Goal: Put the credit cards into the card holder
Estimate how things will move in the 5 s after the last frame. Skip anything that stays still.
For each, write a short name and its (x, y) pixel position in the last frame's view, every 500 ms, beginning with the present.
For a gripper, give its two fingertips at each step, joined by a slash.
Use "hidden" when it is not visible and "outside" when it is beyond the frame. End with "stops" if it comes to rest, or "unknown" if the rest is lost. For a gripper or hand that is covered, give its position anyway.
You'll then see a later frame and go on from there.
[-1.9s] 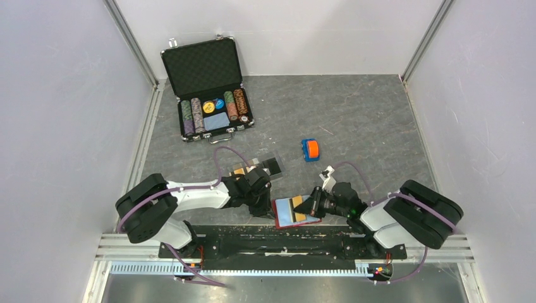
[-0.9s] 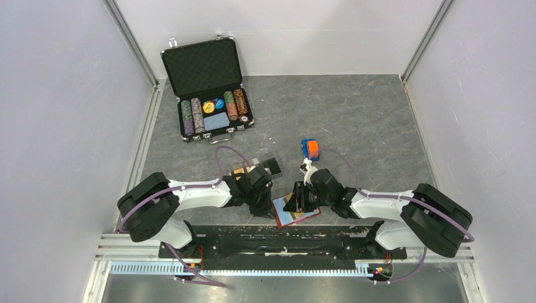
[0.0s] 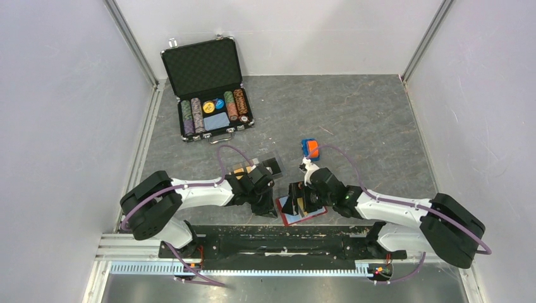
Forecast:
red card holder: (301, 208) (306, 208) (310, 207) (313, 207) (314, 207) (315, 207) stops
gold credit card with black stripe: (300, 206) (305, 205) (310, 204) hidden hidden (316, 204) (316, 205) (312, 207) stops
robot's left gripper: (276, 215)/(276, 215) (276, 215)/(276, 215) (278, 215)/(278, 215) (278, 215)/(278, 215) (280, 215)/(280, 215) (283, 215)/(283, 215) (288, 215)/(288, 215) (295, 214)/(295, 214) (288, 211)/(296, 211) (290, 214)/(302, 210) (296, 211)/(306, 208)
robot's right gripper: (283, 210)/(299, 206) (285, 210)/(303, 205) (290, 211)/(308, 204) (294, 210)/(314, 204) (298, 208)/(318, 201) (302, 207)/(324, 199) (305, 204)/(326, 197) (298, 206)/(311, 202) (295, 205)/(313, 201) (316, 191)/(336, 188) (326, 193)/(343, 190)

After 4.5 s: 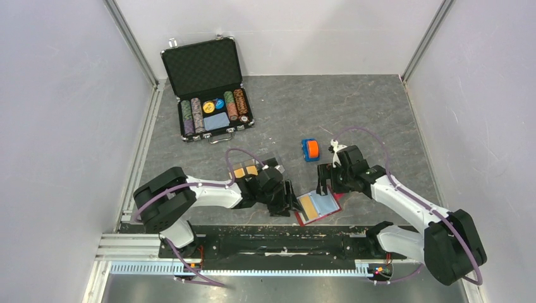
red card holder: (317, 206) (319, 206) (321, 204) (308, 214) (300, 220) (302, 220) (302, 219) (303, 218) (305, 219) (299, 218) (303, 202)
robot's left gripper: (290, 214)/(302, 210) (297, 211)/(306, 208) (301, 204)/(310, 201) (307, 204)/(316, 201) (306, 204)/(311, 203) (306, 209)/(308, 208) (300, 205)/(309, 204) (293, 212)/(298, 212) (297, 217)/(301, 217) (288, 209)/(299, 211) (283, 207)/(296, 210)
robot's right gripper: (318, 191)/(337, 188) (326, 193)/(342, 190) (318, 191)/(329, 190) (308, 203)/(316, 204) (308, 202)/(319, 203) (309, 194)/(320, 194) (311, 203)/(323, 201) (308, 211)/(321, 209) (307, 214)/(314, 213) (308, 215)/(308, 215) (313, 200)/(313, 200)

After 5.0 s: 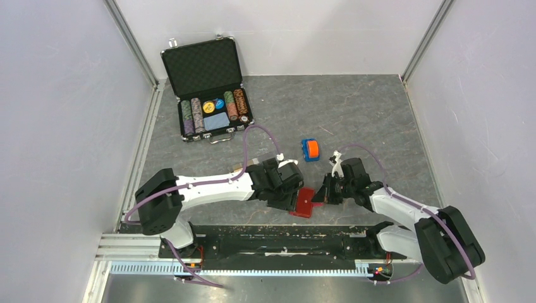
robot's left gripper: (283, 207)/(295, 209) (301, 204)/(313, 208) (307, 206)/(320, 210) (311, 205)/(325, 210) (314, 202)/(325, 205) (316, 199)/(321, 200) (309, 197)/(317, 199) (309, 197)/(313, 199) (307, 199)/(307, 199) stops
robot's right gripper: (312, 200)/(312, 200) (311, 193)/(323, 196) (327, 195)/(330, 196) (327, 205)/(327, 205) (320, 205)/(320, 205) (317, 202)/(317, 202) (315, 201)/(315, 201) (311, 200)/(311, 200) stops

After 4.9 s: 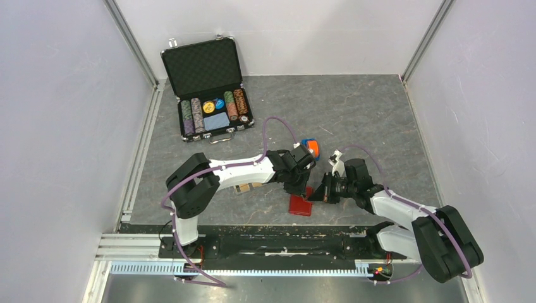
red card holder: (301, 201) (300, 201) (299, 200) (297, 199) (296, 199) (296, 199) (296, 200) (295, 200) (293, 201) (292, 203) (288, 202)
robot's left gripper: (304, 197)/(304, 197) (303, 197)/(303, 197) (303, 195)/(303, 195) (300, 193)/(300, 193) (299, 193)/(299, 193) (299, 194)/(299, 194) (298, 194)/(298, 194) (296, 196)/(296, 196) (294, 197)/(294, 197) (294, 201)/(294, 201) (292, 195)/(292, 195)
robot's right gripper: (308, 199)/(308, 199) (306, 198)/(306, 198) (307, 198)/(307, 198) (305, 196)/(305, 196) (302, 197)/(302, 197) (300, 195)/(300, 195) (300, 195)/(300, 195) (301, 190)/(301, 190) (299, 192)/(299, 192) (297, 199)/(297, 199) (297, 198)/(297, 198)

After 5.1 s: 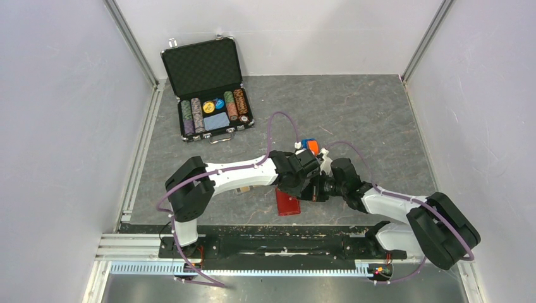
robot's left gripper: (293, 194)/(293, 194) (292, 196)/(292, 196) (291, 198)/(291, 198) (281, 192)/(292, 196) (274, 198)/(283, 198) (276, 197)/(281, 197) (277, 197)/(281, 197) (277, 197)/(285, 198) (285, 194)/(292, 194) (289, 199)/(292, 199) (292, 197)/(292, 197)
robot's right gripper: (297, 197)/(297, 197) (296, 200)/(296, 200) (293, 199)/(293, 199) (291, 198)/(291, 198) (289, 198)/(289, 198) (288, 198)/(288, 198) (287, 192)/(287, 192) (298, 194)/(298, 194) stops

